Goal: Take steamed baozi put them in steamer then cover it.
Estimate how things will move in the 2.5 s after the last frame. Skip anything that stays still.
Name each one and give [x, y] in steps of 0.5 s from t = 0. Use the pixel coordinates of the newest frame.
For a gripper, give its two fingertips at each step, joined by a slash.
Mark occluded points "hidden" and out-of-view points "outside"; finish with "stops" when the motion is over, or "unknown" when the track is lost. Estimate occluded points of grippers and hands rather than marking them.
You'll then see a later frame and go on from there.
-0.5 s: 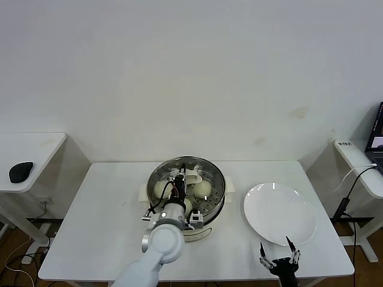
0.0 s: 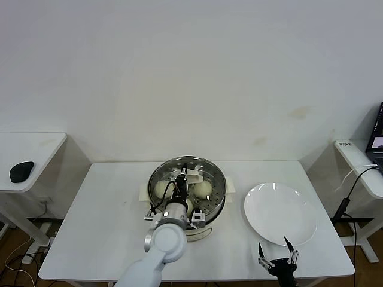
robot's left gripper: [186, 163]/[186, 165] [186, 164]/[186, 167] [180, 160]/[182, 173] [162, 166]/[173, 184] [109, 188]/[138, 197] [92, 222]/[122, 223]
robot's right gripper: [284, 238]/[260, 243] [283, 238]/[259, 243] [282, 238]/[258, 244] [284, 239]/[260, 245] [280, 237]/[256, 243] [276, 235]/[252, 242]

